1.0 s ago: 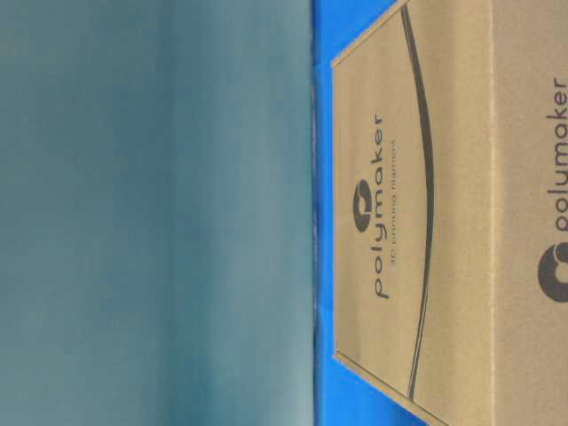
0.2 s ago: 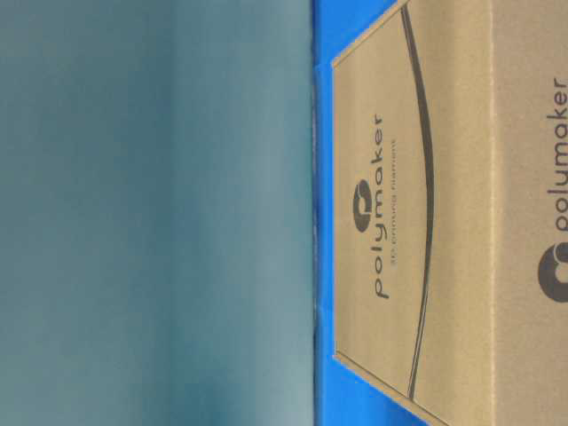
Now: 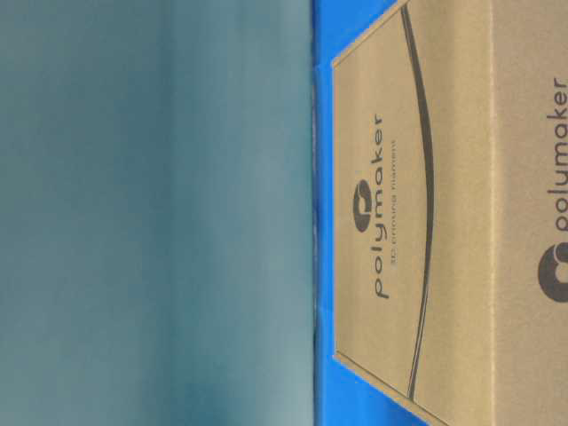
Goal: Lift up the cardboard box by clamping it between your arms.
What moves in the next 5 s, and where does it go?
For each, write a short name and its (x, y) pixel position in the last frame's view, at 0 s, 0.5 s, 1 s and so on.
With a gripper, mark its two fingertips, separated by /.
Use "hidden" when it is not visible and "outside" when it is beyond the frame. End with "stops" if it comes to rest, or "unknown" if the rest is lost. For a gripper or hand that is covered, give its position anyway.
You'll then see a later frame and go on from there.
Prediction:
brown Polymaker cardboard box: (469, 211) (469, 211) (469, 211) (469, 211) (469, 209) (458, 207) (431, 207) (316, 209) (103, 212) (0, 213) hidden
left gripper: outside outside outside outside (415, 405)/(444, 422) (397, 396)/(424, 416) (353, 397)/(376, 419) (241, 404)/(256, 423) (120, 413)/(124, 424) outside outside
right gripper: outside outside outside outside outside (393, 25)/(418, 1) (356, 25)/(377, 1) (254, 29)/(268, 3) (142, 34)/(146, 7) outside outside

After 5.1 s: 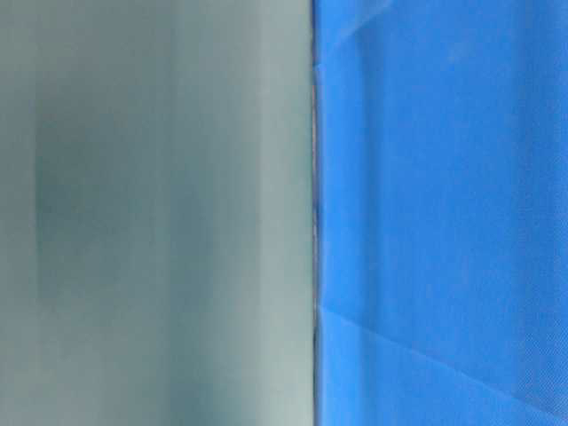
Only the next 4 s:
brown Polymaker cardboard box: hidden hidden (18, 215) (208, 210) (358, 211) (435, 217) (462, 221) (464, 216) (448, 201)
left gripper: outside outside outside (197, 410)/(202, 424) (278, 406)/(290, 424) (354, 404)/(374, 424) (395, 404)/(420, 424) (396, 403)/(424, 424) (380, 398)/(404, 419)
right gripper: outside outside outside (188, 32)/(193, 5) (283, 26)/(295, 1) (355, 30)/(374, 3) (395, 31)/(418, 5) (395, 22)/(419, 1) (380, 7)/(401, 0)

